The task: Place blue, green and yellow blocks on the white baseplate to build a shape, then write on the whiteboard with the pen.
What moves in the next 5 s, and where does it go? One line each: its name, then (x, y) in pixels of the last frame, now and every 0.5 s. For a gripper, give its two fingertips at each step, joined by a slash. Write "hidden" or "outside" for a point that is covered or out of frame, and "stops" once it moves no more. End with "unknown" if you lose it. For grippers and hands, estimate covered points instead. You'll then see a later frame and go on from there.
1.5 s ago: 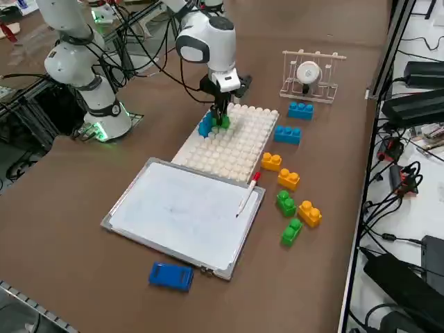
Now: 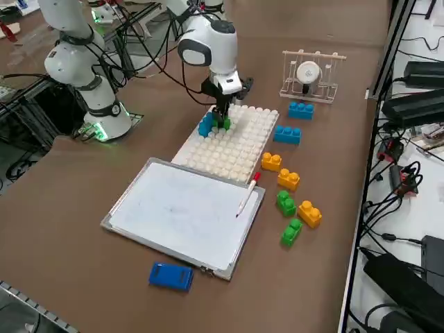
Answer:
gripper: (221, 126)/(225, 120) (222, 126)/(225, 120) (222, 126)/(225, 120) (222, 126)/(225, 120) (222, 127)/(226, 120) (225, 133)/(233, 119) (226, 133)/(233, 119) (231, 127)/(239, 113) (238, 116)/(246, 101) (256, 116)/(264, 101) (269, 132)/(276, 117)

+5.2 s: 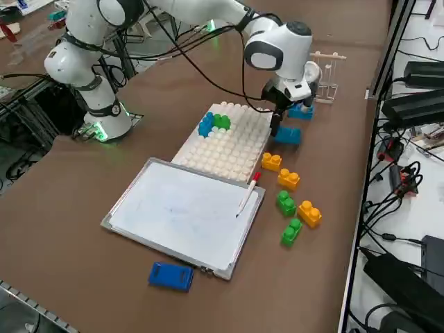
blue block: (287, 135) (287, 135) (287, 135) (290, 129) (294, 121) (292, 113) (273, 109) (254, 111) (243, 116) (234, 121) (231, 124)
gripper: (274, 135)/(280, 120) (280, 140)/(286, 125) (284, 139)/(288, 129) (286, 137)/(288, 131) (296, 127)/(296, 120) (292, 115)/(290, 108) (273, 112)/(268, 105) (256, 113)/(249, 107) (243, 118)/(235, 114) (237, 123)/(229, 120) (232, 126)/(224, 123)

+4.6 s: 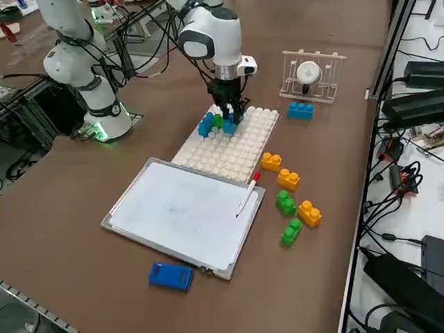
gripper: (236, 124)/(228, 121) (232, 126)/(224, 123) (231, 128)/(223, 125) (232, 129)/(223, 126) (232, 129)/(224, 126) (233, 128)/(224, 126) (233, 128)/(225, 126) (233, 130)/(225, 128) stops

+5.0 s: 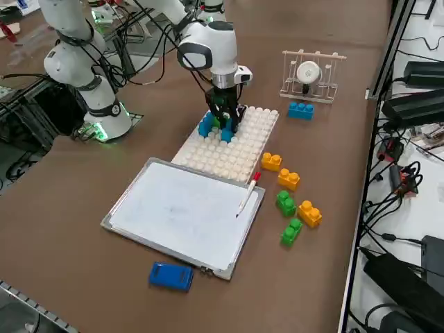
gripper: (234, 132)/(225, 130) (235, 133)/(225, 130) (243, 135)/(224, 130) (245, 134)/(225, 130) (245, 133)/(225, 128) (244, 122)/(223, 117) (241, 116)/(222, 109) (242, 122)/(231, 110) (261, 130)/(250, 117) (265, 143)/(255, 129) (267, 153)/(267, 136)

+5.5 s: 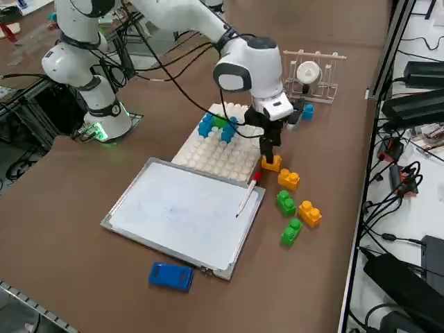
yellow block: (271, 162) (271, 162) (271, 162) (271, 162) (273, 160) (276, 157) (264, 148) (251, 140) (239, 132) stops
gripper: (270, 163)/(278, 146) (268, 168)/(276, 151) (268, 169)/(276, 153) (270, 168)/(275, 156) (271, 167)/(275, 158) (275, 163)/(278, 155) (265, 134)/(268, 127) (247, 134)/(250, 127) (237, 137)/(240, 130) stops

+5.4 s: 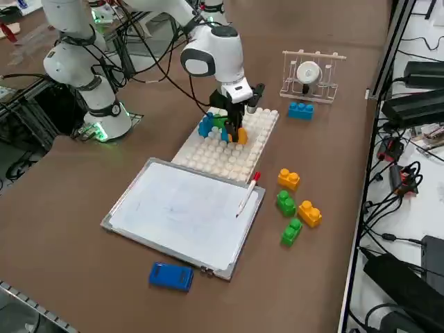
gripper: (236, 141)/(240, 134) (237, 143)/(240, 136) (237, 143)/(240, 137) (236, 144)/(240, 136) (233, 147)/(240, 132) (237, 142)/(245, 127) (242, 128)/(249, 113) (255, 119)/(262, 104) (273, 113)/(282, 99) (286, 110)/(298, 97) (291, 111)/(303, 99)

